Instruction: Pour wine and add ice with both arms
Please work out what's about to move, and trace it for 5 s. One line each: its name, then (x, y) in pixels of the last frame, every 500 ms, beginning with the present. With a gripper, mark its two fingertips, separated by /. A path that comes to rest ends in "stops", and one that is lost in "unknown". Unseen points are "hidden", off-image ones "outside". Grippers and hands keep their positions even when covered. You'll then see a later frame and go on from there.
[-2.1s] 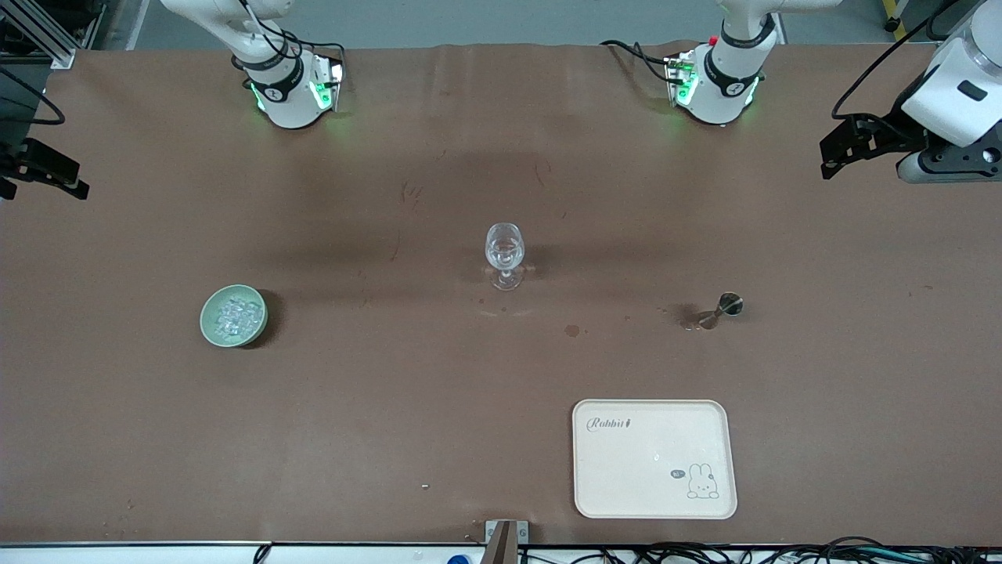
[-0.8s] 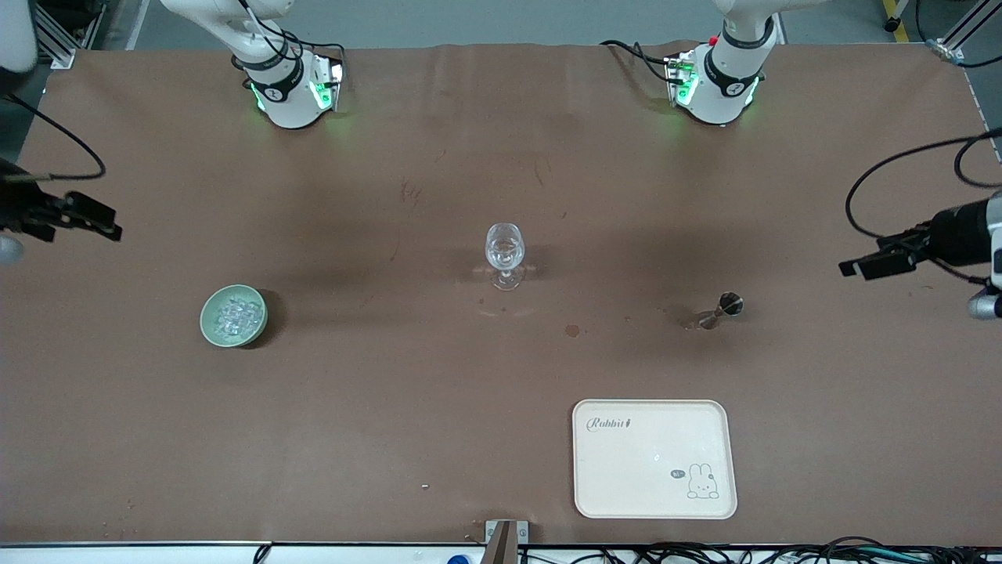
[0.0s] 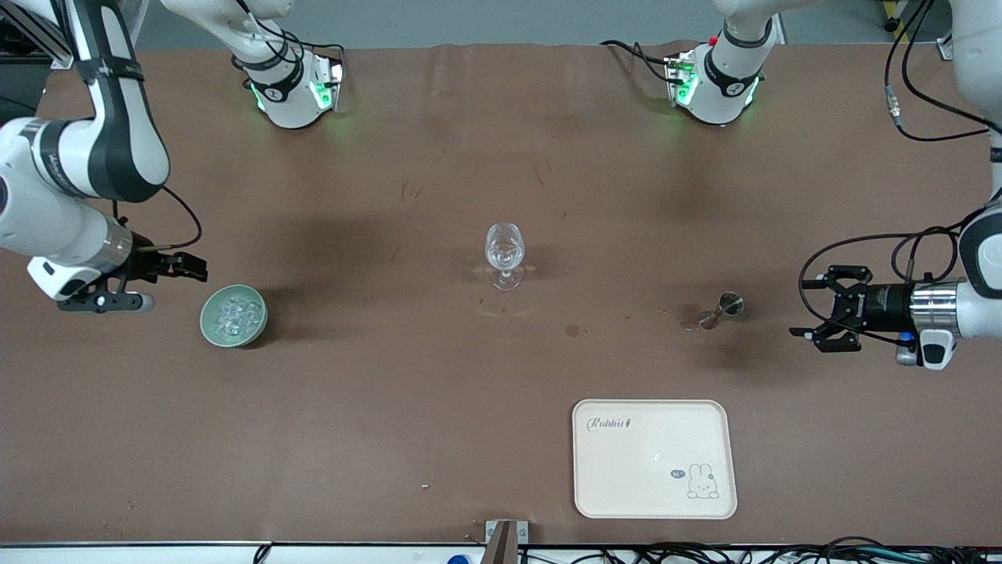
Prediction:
clear ice cube: (243, 313) (243, 313) (243, 313) (243, 313) (243, 313) (243, 313) (243, 313) (243, 313) (234, 312) (212, 308) (163, 298)
robot's left gripper: (791, 330)/(799, 287) (756, 340)/(760, 298) (739, 337)/(743, 297) (727, 334)/(730, 297) (722, 334)/(722, 300) (718, 329)/(719, 298) (716, 326)/(716, 299) (712, 324)/(713, 301) (711, 321)/(711, 302) (709, 319)/(710, 305) (707, 313)/(707, 304)
robot's right gripper: (157, 278)/(203, 277) (180, 296)/(223, 294) (194, 305)/(234, 303) (205, 317)/(243, 316) (210, 318)/(243, 317) (216, 314)/(245, 313) (223, 310)/(247, 309) (232, 310)/(243, 310) (227, 310)/(238, 309) (206, 305)/(218, 304) (160, 289)/(174, 289)

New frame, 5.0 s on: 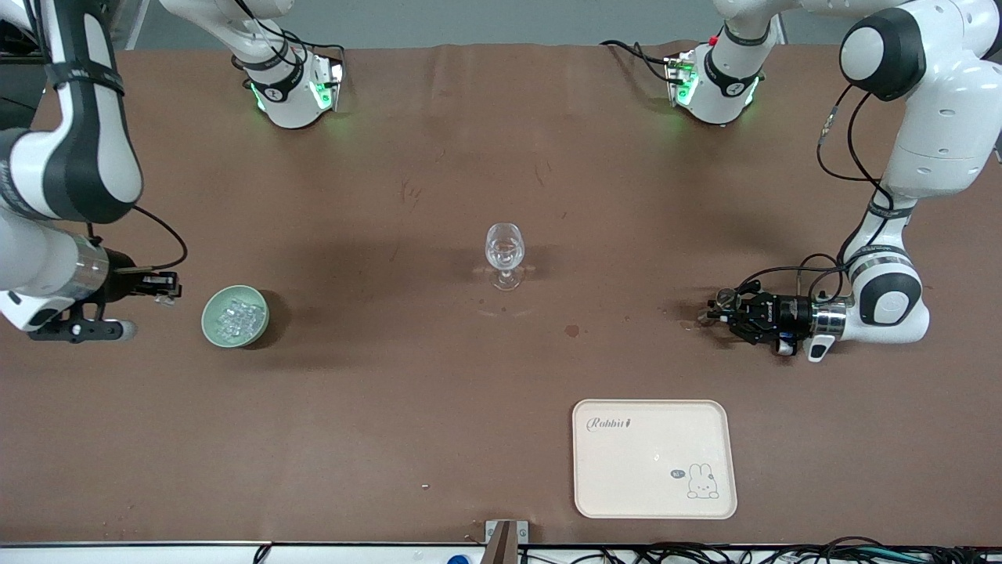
metal jigger: (717, 309) (712, 309) (690, 304) (657, 292) (615, 274) (570, 260) (545, 248) (535, 247) (531, 242) (527, 237) (524, 234)
clear ice cube: (166, 299) (127, 274) (100, 239) stops
robot's left gripper: (707, 313)/(708, 304) (700, 315)/(701, 306) (693, 314)/(694, 304) (643, 296)/(645, 286) (604, 281)/(606, 271) (565, 270)/(566, 261) (543, 260)/(545, 250) (532, 259)/(532, 249) (527, 252)/(527, 242) stops
robot's right gripper: (163, 290)/(177, 290) (127, 265)/(142, 265) (100, 216)/(116, 215) (93, 224)/(110, 224) stops

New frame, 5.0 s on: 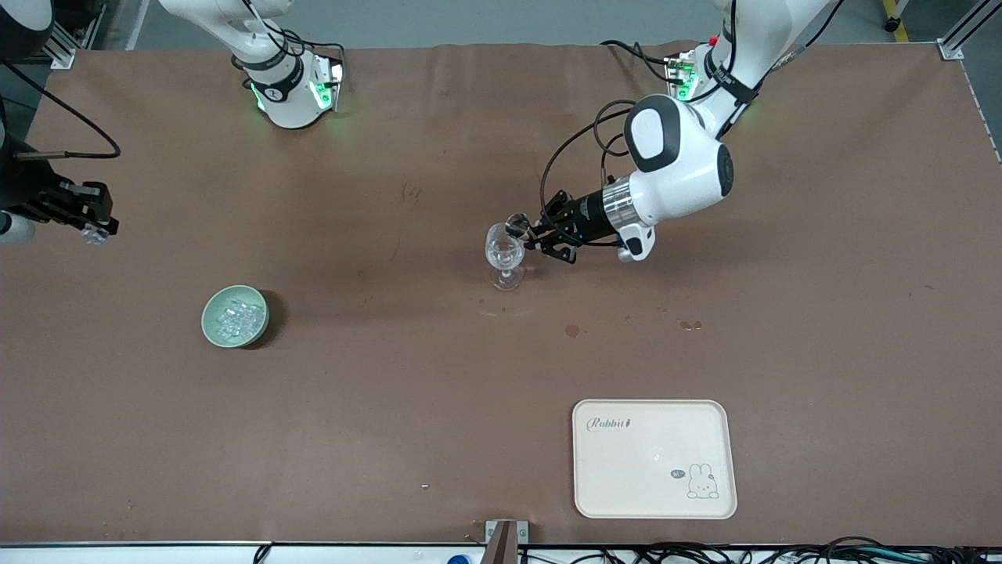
metal jigger: (524, 233) (528, 233) (527, 234) (524, 235) (523, 235) (525, 240) (535, 253) (544, 267) (574, 305) (617, 359) (661, 413)
clear ice cube: (95, 237) (96, 237) (97, 237) (97, 237) (97, 237) (99, 237) (109, 240) (118, 243) (205, 243) (344, 241) (484, 238)
robot's left gripper: (526, 246)/(526, 236) (534, 248)/(534, 238) (537, 250)/(537, 240) (534, 247)/(534, 237) (537, 249)/(537, 240) (539, 251)/(538, 241) (527, 254)/(527, 244) (541, 270)/(540, 260) (578, 320)/(576, 308) (623, 383)/(620, 371) (649, 425)/(645, 413)
robot's right gripper: (98, 229)/(115, 229) (98, 229)/(115, 229) (99, 230)/(116, 230) (99, 230)/(115, 230) (99, 230)/(115, 230) (99, 230)/(115, 230) (99, 230)/(115, 230) (105, 233)/(121, 232) (200, 247)/(216, 245) (351, 254)/(366, 253) (462, 234)/(475, 232)

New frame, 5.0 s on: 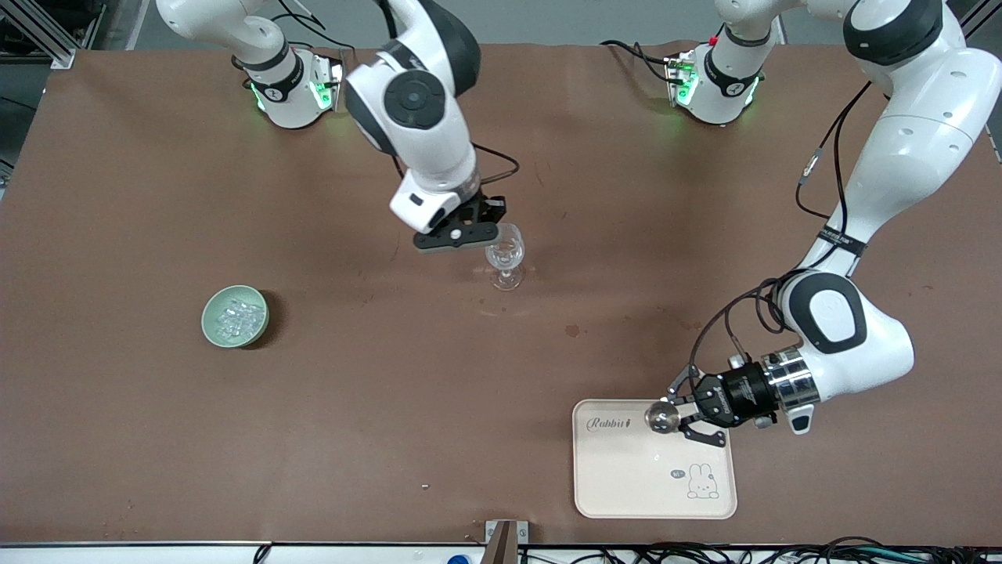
metal jigger: (664, 417) (672, 427) (681, 438) (684, 439) (688, 439) (693, 439) (702, 442) stops
robot's left gripper: (652, 427)/(648, 415) (673, 444)/(668, 433) (677, 450)/(672, 439) (679, 449)/(673, 439) (682, 450)/(677, 440) (687, 450)/(682, 440) (697, 455)/(687, 436) (730, 459)/(718, 436) (774, 452)/(756, 404) (814, 402)/(812, 350) (796, 327)/(821, 283)
robot's right gripper: (467, 234)/(480, 232) (497, 223)/(509, 221) (500, 227)/(512, 225) (493, 228)/(519, 224) (475, 236)/(522, 228) (357, 272)/(412, 277) (202, 275)/(259, 287) (97, 229)/(158, 238) (51, 187)/(118, 193) (44, 183)/(110, 189) (58, 190)/(121, 195)

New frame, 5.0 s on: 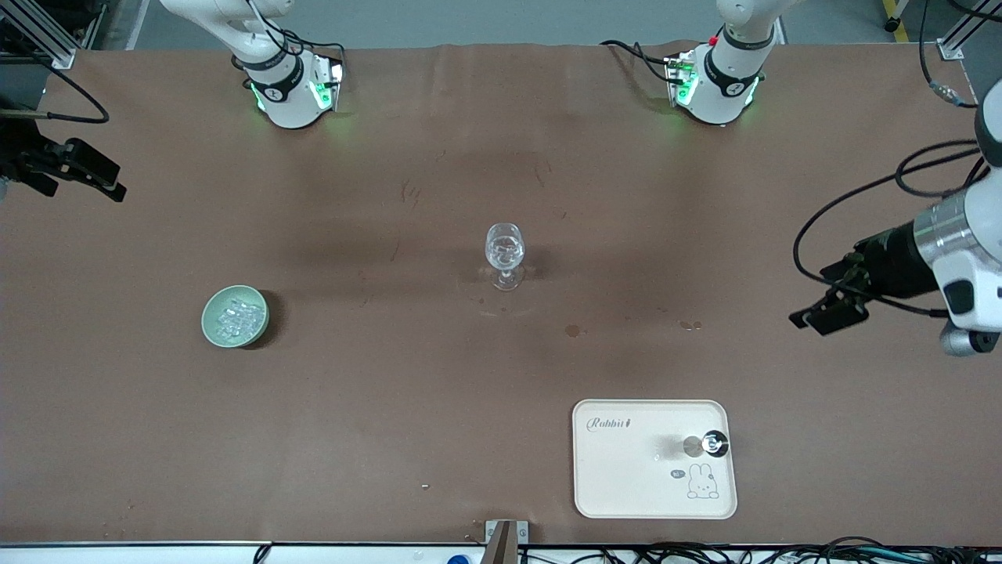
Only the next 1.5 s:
robot's left gripper: (795, 322)/(822, 280) (834, 265)/(893, 247) (842, 196)/(908, 187) (823, 161)/(888, 154)
robot's right gripper: (58, 191)/(121, 196) (68, 204)/(130, 208) (75, 211)/(137, 215) (73, 211)/(135, 215)

